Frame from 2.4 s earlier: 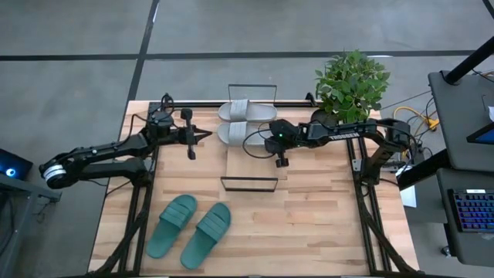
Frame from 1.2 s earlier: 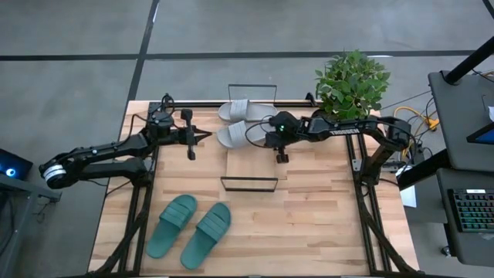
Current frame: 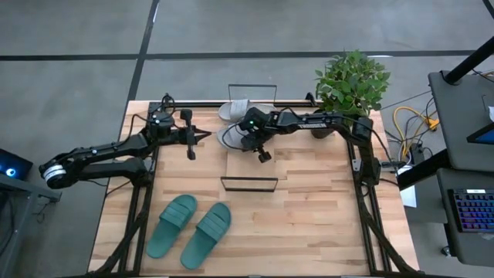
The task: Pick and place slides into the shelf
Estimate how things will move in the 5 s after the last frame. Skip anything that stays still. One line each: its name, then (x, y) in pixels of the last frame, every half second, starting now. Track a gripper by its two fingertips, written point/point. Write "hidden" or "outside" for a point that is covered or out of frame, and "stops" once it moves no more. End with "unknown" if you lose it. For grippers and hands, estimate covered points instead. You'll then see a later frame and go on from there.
robot's left gripper: (211, 132)/(211, 132) (207, 125)/(207, 125) (205, 125)/(205, 125) (205, 125)/(205, 125) (205, 126)/(205, 126) (206, 124)/(206, 124) (206, 122)/(206, 122) (208, 125)/(208, 125) (210, 126)/(211, 132) (208, 119)/(209, 126) (208, 145)/(205, 151)
robot's right gripper: (243, 151)/(243, 151) (240, 150)/(240, 150) (238, 144)/(238, 144) (237, 142)/(237, 142) (236, 142)/(236, 142) (234, 133)/(233, 131) (267, 133)/(266, 131) (282, 148)/(282, 146) (283, 161)/(283, 159) (282, 164)/(282, 162) (280, 167)/(280, 165)

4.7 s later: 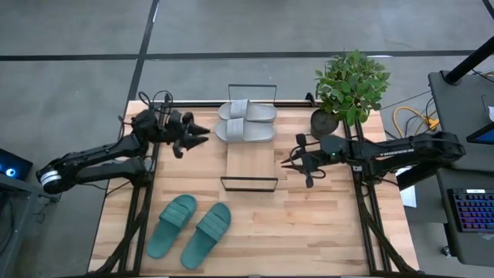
green slide sandal: (171, 225) (171, 225) (171, 225) (171, 225) (171, 225) (171, 225) (171, 226) (170, 229) (168, 231) (166, 224) (170, 201)
robot's left gripper: (210, 130)/(208, 137) (206, 154)/(202, 159) (194, 168)/(195, 174) (194, 191)/(194, 197) (188, 197)/(188, 203) (185, 201)/(184, 207) (182, 207)/(181, 212) (180, 210)/(180, 215) (178, 215)/(177, 217) (173, 212)/(173, 212) (173, 193)/(173, 193)

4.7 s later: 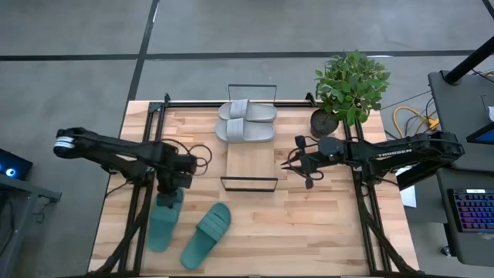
green slide sandal: (164, 219) (175, 189) (182, 171) (196, 162) (203, 153) (212, 144) (221, 141) (222, 142) (223, 140) (231, 118) (252, 92)
robot's left gripper: (171, 207)/(171, 207) (174, 181)/(174, 181) (180, 169)/(180, 169) (194, 164)/(194, 164) (201, 155)/(201, 155) (209, 149)/(209, 149) (217, 146)/(217, 146) (217, 147)/(217, 147) (221, 139)/(220, 144) (204, 110)/(206, 122) (198, 105)/(201, 113)
robot's right gripper: (281, 167)/(281, 165) (280, 166)/(280, 165) (277, 160)/(276, 158) (255, 157)/(254, 145) (223, 146)/(223, 132) (220, 142)/(220, 127) (220, 144)/(220, 129) (221, 135)/(221, 130) (224, 130)/(224, 128) (237, 101)/(237, 99) (272, 67)/(273, 66)

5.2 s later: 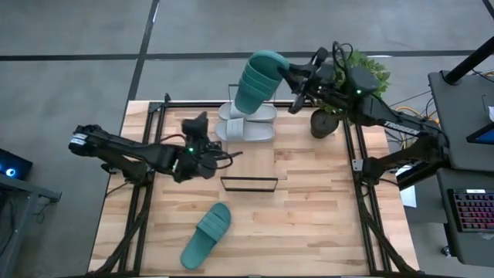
green slide sandal: (260, 82) (267, 79) (273, 77) (272, 80) (268, 84) (268, 83) (260, 78) (251, 91) (252, 123) (249, 133) (249, 136)
robot's left gripper: (205, 111)/(206, 117) (238, 127)/(239, 133) (242, 128)/(244, 126) (246, 117)/(247, 116) (248, 112)/(249, 110) (253, 107)/(254, 106) (244, 100)/(245, 100) (236, 108)/(237, 109) (223, 136)/(223, 138) (221, 143)/(221, 145) (220, 144)/(220, 147)
robot's right gripper: (278, 66)/(279, 64) (284, 65)/(284, 63) (294, 61)/(295, 59) (299, 60)/(299, 59) (294, 64)/(294, 62) (289, 65)/(290, 63) (290, 69)/(293, 62) (301, 97)/(303, 83) (307, 156)/(303, 144) (284, 153)/(282, 144) (284, 144)/(283, 136)

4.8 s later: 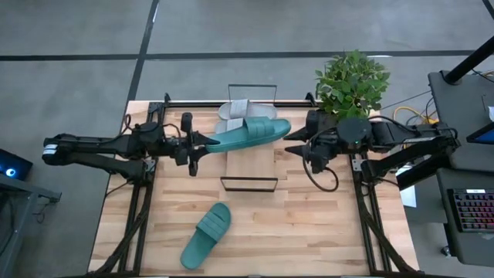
green slide sandal: (249, 135) (250, 137) (253, 139) (255, 140) (254, 137) (253, 136) (254, 140) (256, 148) (258, 149) stops
robot's left gripper: (219, 143)/(219, 146) (221, 145)/(221, 148) (222, 147)/(222, 149) (225, 149)/(225, 151) (223, 142)/(224, 148) (220, 133)/(222, 150) (207, 133)/(208, 151) stops
robot's right gripper: (285, 148)/(283, 140) (285, 142)/(284, 133) (285, 137)/(284, 129) (284, 135)/(284, 131) (284, 136)/(283, 134) (284, 133)/(284, 131) (281, 140)/(281, 139) (282, 148)/(282, 146) (283, 150)/(282, 149) (280, 154)/(280, 153) (283, 148)/(283, 147)

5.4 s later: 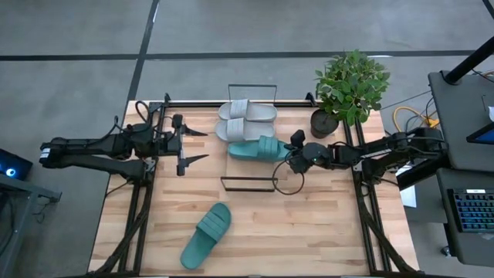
robot's right gripper: (285, 147)/(284, 146) (287, 150)/(286, 142) (288, 153)/(288, 144) (296, 153)/(296, 144) (285, 155)/(284, 147) (280, 154)/(278, 149) (278, 152)/(277, 147) (278, 148)/(278, 148) (278, 143)/(278, 143) stops

